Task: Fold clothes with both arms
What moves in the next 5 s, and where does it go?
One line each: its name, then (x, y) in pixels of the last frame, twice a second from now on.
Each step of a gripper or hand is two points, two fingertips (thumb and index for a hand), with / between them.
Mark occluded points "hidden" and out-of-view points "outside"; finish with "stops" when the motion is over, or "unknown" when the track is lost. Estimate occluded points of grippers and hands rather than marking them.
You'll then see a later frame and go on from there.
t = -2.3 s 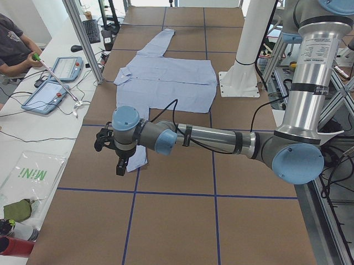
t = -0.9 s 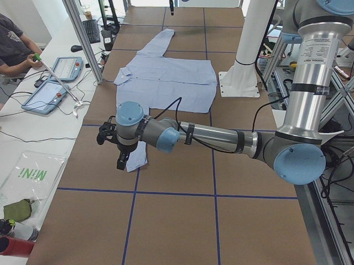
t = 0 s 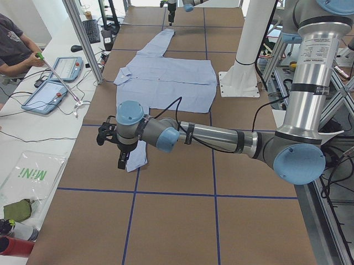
green-handled reacher stick: (60, 81) (61, 81) (62, 82) (63, 82) (62, 80) (62, 79) (59, 79) (57, 80) (56, 78) (58, 74) (59, 72)
hand on the left: (37, 54)/(44, 62) (38, 54)/(44, 63) (38, 55)/(45, 64) (38, 56)/(44, 64) (37, 55)/(43, 64) (35, 55)/(41, 63) (33, 53)/(40, 63) (31, 52)/(38, 62) (29, 51)/(37, 60) (27, 49)/(35, 58) (27, 49)/(35, 57)
robot's right gripper: (171, 27)/(173, 23) (173, 29)/(175, 27) (174, 30)/(176, 28) (174, 32)/(176, 29) (174, 32)/(176, 30) (174, 32)/(174, 31) (170, 29)/(170, 29) (158, 33)/(158, 33) (149, 49)/(149, 49) (144, 68)/(144, 68) (143, 76)/(143, 76)

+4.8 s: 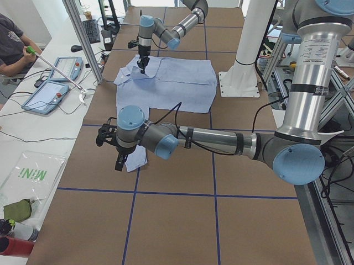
hand on the left: (27, 47)/(35, 56) (28, 50)/(36, 58) (28, 53)/(36, 61) (28, 56)/(37, 62) (30, 55)/(38, 62) (32, 55)/(40, 61) (33, 55)/(40, 61) (32, 53)/(40, 61) (32, 52)/(40, 60) (30, 52)/(39, 60) (29, 52)/(38, 60)
robot's left gripper: (120, 167)/(127, 149) (120, 169)/(127, 151) (121, 172)/(127, 154) (126, 170)/(128, 153) (135, 168)/(135, 152) (141, 170)/(140, 156) (142, 168)/(142, 160) (141, 161)/(141, 161) (135, 146)/(135, 146) (130, 111)/(130, 111) (144, 74)/(144, 74)
robot's right gripper: (143, 74)/(143, 74) (143, 78)/(144, 78) (143, 83)/(148, 80) (138, 69)/(145, 66) (141, 58)/(147, 55) (142, 56)/(147, 53) (142, 55)/(148, 53) (142, 55)/(148, 52) (143, 53)/(148, 50) (147, 40)/(152, 38) (149, 37)/(154, 34)

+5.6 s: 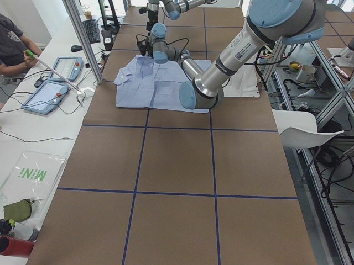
green-handled reacher stick: (57, 75) (55, 78) (54, 81) (55, 81) (56, 81) stops
hand on the left: (27, 52)/(36, 61) (28, 52)/(37, 61) (30, 53)/(38, 61) (32, 53)/(39, 61) (33, 54)/(39, 62) (35, 55)/(40, 62) (38, 56)/(42, 61) (40, 56)/(43, 60) stops
robot's left gripper: (154, 52)/(154, 51) (159, 52)/(159, 52) (162, 53)/(158, 46) (167, 64)/(165, 54) (163, 75)/(164, 66) (161, 77)/(162, 68) (161, 78)/(162, 68) (161, 79)/(161, 69) (161, 80)/(161, 70) (162, 82)/(162, 72) (169, 90)/(168, 81)
robot's right gripper: (150, 36)/(155, 34) (151, 36)/(155, 34) (152, 37)/(156, 35) (165, 49)/(171, 46) (192, 57)/(199, 55) (204, 62)/(210, 59) (207, 63)/(213, 60) (207, 63)/(212, 60) (208, 63)/(210, 61) (209, 61)/(209, 61) (208, 58)/(208, 58)

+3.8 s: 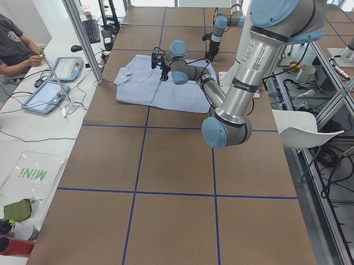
robot's left gripper: (161, 79)/(161, 70) (161, 80)/(161, 70) (164, 86)/(163, 76) (179, 96)/(177, 86) (197, 101)/(194, 93) (202, 106)/(198, 98) (203, 109)/(200, 102) (204, 111)/(201, 104) (206, 111)/(203, 105) (207, 111)/(204, 105) (207, 107)/(206, 107)

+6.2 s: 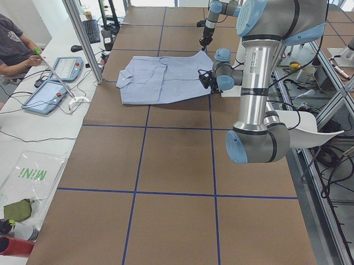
light blue shirt: (166, 78) (161, 79) (155, 79) (152, 79) (150, 79) (147, 78) (146, 79) stops
robot's left gripper: (212, 93)/(212, 93) (199, 84)/(199, 84) (179, 80)/(179, 80) (156, 81)/(156, 81) (139, 85)/(139, 85) (129, 92)/(129, 92) (122, 97)/(122, 97) (118, 99)/(118, 98) (114, 105)/(111, 95) stops
robot's right gripper: (203, 51)/(203, 51) (194, 42)/(194, 42) (181, 34)/(181, 34) (170, 35)/(170, 35) (160, 36)/(160, 36) (151, 41)/(151, 41) (145, 46)/(145, 46) (140, 50)/(140, 50) (139, 52)/(139, 52) (138, 52)/(139, 52) (136, 49)/(144, 50)

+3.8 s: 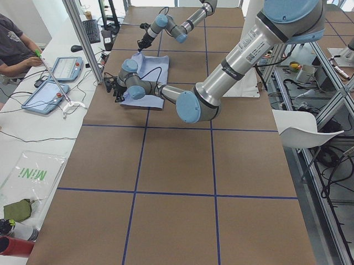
light blue shirt: (144, 81) (144, 81) (144, 81) (144, 81) (144, 81) (144, 81) (144, 81) (144, 81) (148, 80) (155, 76) (174, 72)
robot's left gripper: (115, 103)/(113, 96) (113, 106)/(110, 94) (113, 107)/(110, 95) (116, 106)/(112, 94) (118, 106)/(115, 94) (118, 106)/(115, 94) (118, 108)/(115, 95) (118, 108)/(115, 95) (119, 109)/(116, 96) (123, 102)/(121, 89) (136, 96)/(134, 82)
robot's right gripper: (139, 52)/(139, 52) (139, 52)/(139, 52) (136, 51)/(140, 51) (146, 49)/(154, 50) (162, 54)/(170, 55) (164, 56)/(172, 56) (165, 58)/(172, 57) (166, 59)/(172, 58) (169, 58)/(169, 58) (179, 51)/(179, 51) (211, 51)/(211, 51)

